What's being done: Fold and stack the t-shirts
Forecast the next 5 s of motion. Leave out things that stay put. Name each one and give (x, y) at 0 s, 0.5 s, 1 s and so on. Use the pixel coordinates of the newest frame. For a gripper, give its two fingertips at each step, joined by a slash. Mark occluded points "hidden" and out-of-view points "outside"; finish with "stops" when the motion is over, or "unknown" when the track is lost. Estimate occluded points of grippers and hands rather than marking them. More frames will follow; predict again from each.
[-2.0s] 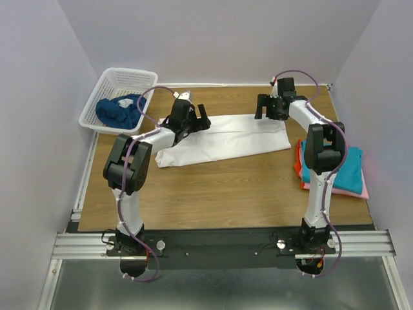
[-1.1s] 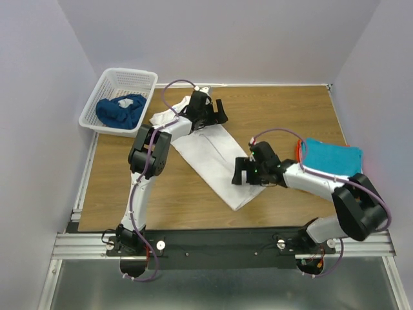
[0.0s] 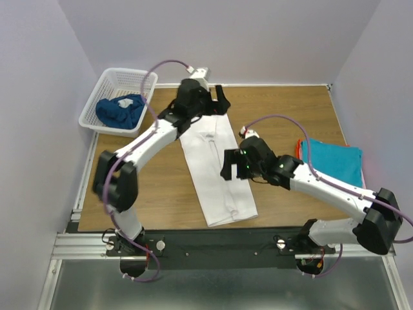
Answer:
white t-shirt: (216, 164) (216, 164) (216, 163) (220, 156) (221, 153) (221, 152) (221, 152) (221, 152) (219, 157) (218, 159) (218, 161)
robot's left gripper: (210, 103)/(229, 104) (169, 143)/(188, 140) (158, 151)/(176, 145) (167, 154)/(185, 149) (189, 171)/(206, 171) (197, 200)/(213, 201) (203, 204)/(215, 205) (206, 207)/(206, 207) (201, 212)/(201, 212) (200, 214)/(200, 214) (198, 216)/(198, 216)
robot's right gripper: (222, 172)/(242, 170) (209, 121)/(228, 121) (206, 117)/(223, 116) (219, 110)/(236, 110) (223, 109)/(240, 110) (245, 164)/(263, 168) (244, 191)/(260, 195) (247, 198)/(261, 202) (244, 206)/(254, 209) (246, 214)/(249, 214) (249, 216)/(249, 216)

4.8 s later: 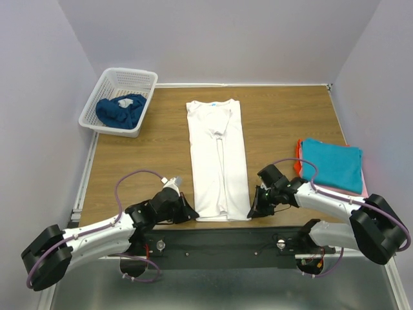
white t-shirt: (218, 160) (218, 161) (216, 149) (216, 142) (216, 139) (217, 138) (217, 136) (217, 136) (217, 136) (217, 135) (215, 131)
robot's left gripper: (198, 215)/(198, 215) (199, 216)/(199, 216) (204, 193)/(204, 193) (201, 162)/(201, 162) (196, 148)/(196, 148) (197, 142)/(197, 142) (196, 144)/(196, 144) (184, 133)/(201, 130) (172, 158)/(189, 155) (170, 166)/(186, 162) (171, 170)/(187, 165)
robot's right gripper: (249, 216)/(249, 216) (249, 213)/(249, 213) (243, 179)/(243, 179) (240, 155)/(240, 155) (241, 141)/(241, 141) (239, 135)/(239, 135) (238, 135)/(238, 135) (228, 131)/(246, 134) (210, 148)/(226, 149) (203, 142)/(219, 143) (197, 121)/(213, 120)

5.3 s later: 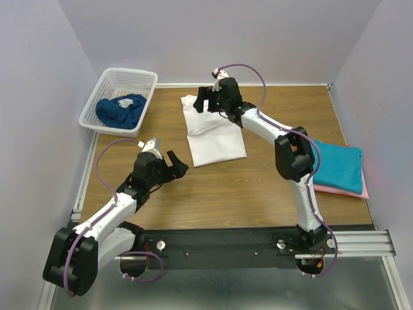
white t-shirt: (214, 129) (214, 129) (214, 129) (214, 129) (214, 129) (214, 129) (214, 129) (214, 129) (214, 130) (217, 138) (223, 152)
robot's left gripper: (171, 171)/(188, 166) (171, 172)/(187, 167) (171, 172)/(187, 168) (172, 171)/(188, 166) (185, 169)/(199, 165) (193, 166)/(199, 165) (197, 165)/(197, 165) (197, 165)/(197, 165) (197, 165)/(197, 165) (198, 169)/(198, 169) (195, 162)/(195, 162)
robot's right gripper: (194, 106)/(210, 104) (198, 136)/(213, 132) (180, 128)/(194, 123) (194, 115)/(210, 113) (244, 121)/(261, 127) (246, 133)/(262, 140) (243, 139)/(259, 146) (240, 152)/(249, 155) (241, 155)/(243, 156) (248, 159)/(248, 159) (255, 158)/(255, 158)

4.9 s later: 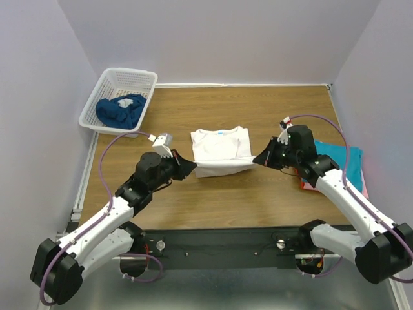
white t-shirt: (222, 152) (225, 152) (223, 149) (223, 147) (223, 145) (223, 142) stops
robot's left gripper: (196, 163)/(196, 163) (196, 149)/(196, 149) (194, 132)/(194, 132) (197, 128)/(197, 128) (198, 128)/(198, 128) (191, 120)/(208, 117) (204, 123)/(220, 121) (198, 131)/(213, 128) (197, 124)/(213, 122) (191, 142)/(208, 138) (198, 149)/(199, 149)
robot's right gripper: (255, 160)/(255, 160) (256, 147)/(256, 147) (251, 133)/(251, 133) (248, 131)/(248, 131) (245, 130)/(245, 130) (235, 120)/(251, 127) (231, 124)/(246, 130) (223, 122)/(238, 129) (228, 120)/(243, 125) (239, 133)/(256, 137) (238, 143)/(255, 146)

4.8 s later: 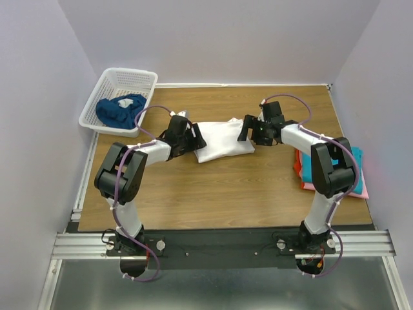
white t-shirt: (222, 141) (221, 141) (220, 141) (220, 141) (221, 142) (221, 142) (220, 142) (218, 143) (217, 143) (218, 143) (230, 147)
robot's left gripper: (193, 148)/(206, 144) (199, 149)/(199, 149) (200, 148)/(200, 148) (199, 149)/(199, 149) (199, 149)/(199, 149) (199, 148)/(199, 148) (198, 149)/(198, 149) (176, 131)/(194, 128) (158, 142)/(177, 136) (156, 142)/(175, 136) (155, 142)/(174, 135)
robot's right gripper: (238, 139)/(255, 143) (239, 142)/(256, 145) (224, 150)/(236, 152) (227, 154)/(240, 158) (216, 141)/(223, 144) (222, 151)/(230, 155) (234, 145)/(246, 148) (245, 122)/(262, 123) (230, 138)/(248, 135) (229, 140)/(245, 137) (237, 145)/(238, 145)

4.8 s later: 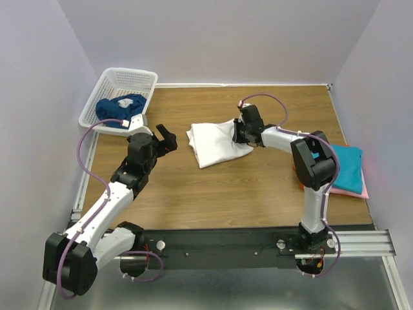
white t-shirt: (219, 143) (245, 152) (274, 158) (299, 153) (311, 149) (325, 147) (327, 153) (330, 160) stops
robot's left gripper: (155, 142)/(174, 135) (155, 142)/(174, 135) (156, 142)/(175, 137) (155, 141)/(174, 136) (155, 141)/(174, 136) (155, 142)/(174, 136) (155, 141)/(174, 136) (154, 142)/(173, 137) (152, 141)/(171, 136) (154, 139)/(172, 132) (152, 132)/(171, 123)
robot's right gripper: (234, 140)/(236, 140) (256, 156)/(257, 156) (289, 148)/(290, 148) (308, 143)/(309, 142) (317, 132)/(318, 132) (338, 135)/(338, 135) (347, 147)/(347, 147) (340, 155)/(364, 154) (336, 139)/(361, 145) (299, 115)/(319, 121) (261, 136)/(279, 139)

